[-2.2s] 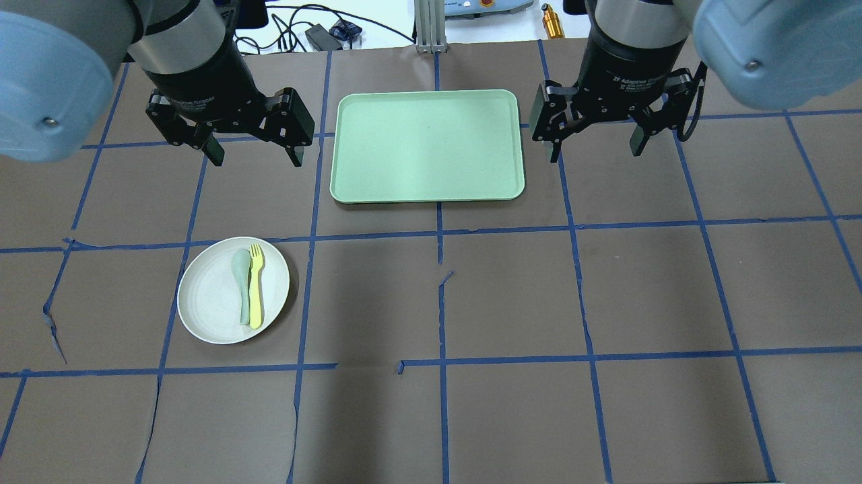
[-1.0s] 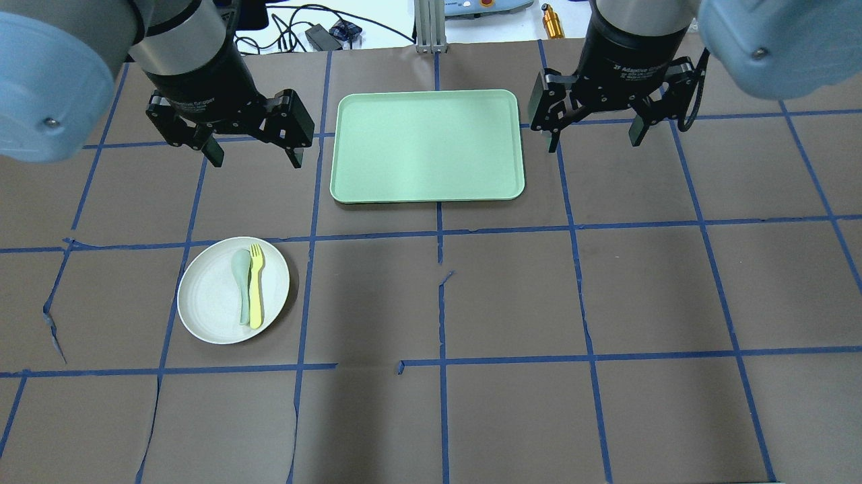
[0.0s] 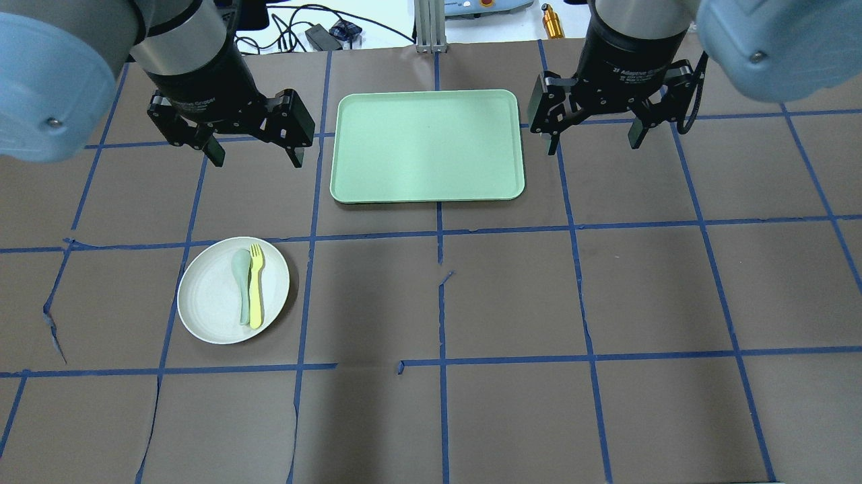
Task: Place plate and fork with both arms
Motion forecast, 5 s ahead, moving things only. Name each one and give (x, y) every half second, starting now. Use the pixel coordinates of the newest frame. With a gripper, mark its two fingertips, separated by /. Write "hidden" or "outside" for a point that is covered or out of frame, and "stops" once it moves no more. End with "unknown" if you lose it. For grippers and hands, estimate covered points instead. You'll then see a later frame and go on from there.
white round plate: (233, 290) (233, 290) (233, 290) (235, 287) (236, 283) (257, 235) (321, 160) (395, 131) (418, 131) stops
yellow plastic fork: (256, 285) (256, 285) (256, 285) (257, 282) (258, 279) (276, 231) (333, 157) (403, 130) (426, 131) (421, 135) (420, 137)
pale green spoon: (242, 284) (242, 284) (242, 284) (244, 281) (245, 278) (262, 233) (318, 164) (390, 137) (412, 138) (407, 143) (405, 144)
robot's left gripper: (225, 162)/(297, 161) (173, 205)/(235, 202) (156, 270)/(201, 267) (172, 292)/(200, 289) (186, 290)/(188, 289) (192, 237)/(193, 236) (276, 161)/(277, 161) (358, 121)/(360, 121) (375, 134)/(376, 134) (361, 131)/(370, 130) (306, 116)/(348, 112)

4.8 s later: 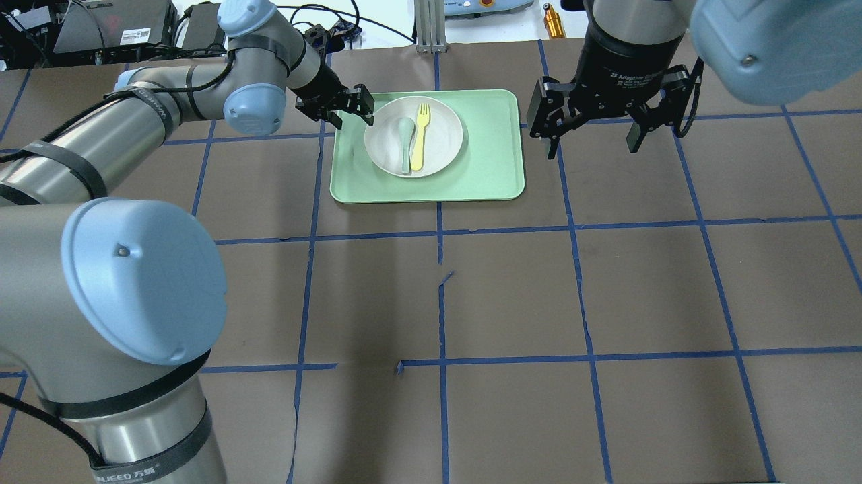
yellow plastic fork: (420, 137) (420, 137) (420, 137) (420, 137) (420, 137) (420, 137) (420, 137) (420, 137) (423, 130) (429, 123) (462, 137)
robot's left gripper: (340, 124)/(368, 120) (265, 116)/(314, 114) (238, 129)/(301, 126) (235, 145)/(301, 143) stops
robot's right gripper: (554, 152)/(628, 146) (556, 158)/(630, 152) (558, 158)/(632, 150) (501, 130)/(566, 119) (426, 109)/(479, 104) (417, 120)/(450, 122) (414, 131)/(440, 134) (415, 140)/(436, 143) (422, 143)/(430, 144) (430, 129)/(439, 130) (479, 142)/(488, 141)

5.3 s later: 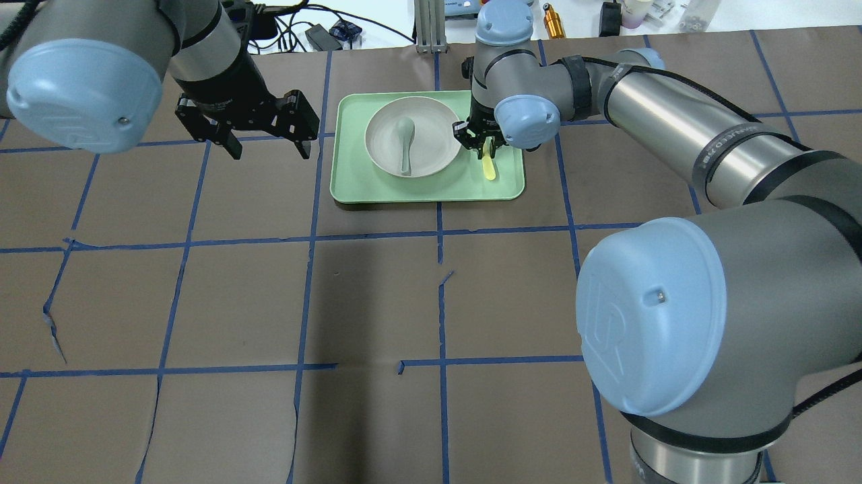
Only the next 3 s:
robot's left gripper: (242, 154)/(305, 153) (241, 154)/(304, 153) (237, 152)/(302, 151) (235, 151)/(300, 150) (233, 141)/(299, 139) stops
robot's right gripper: (484, 152)/(493, 151) (480, 138)/(523, 134) (548, 139)/(610, 137) (592, 153)/(664, 150) (594, 144)/(668, 140) (585, 144)/(658, 141) (580, 140)/(653, 137)

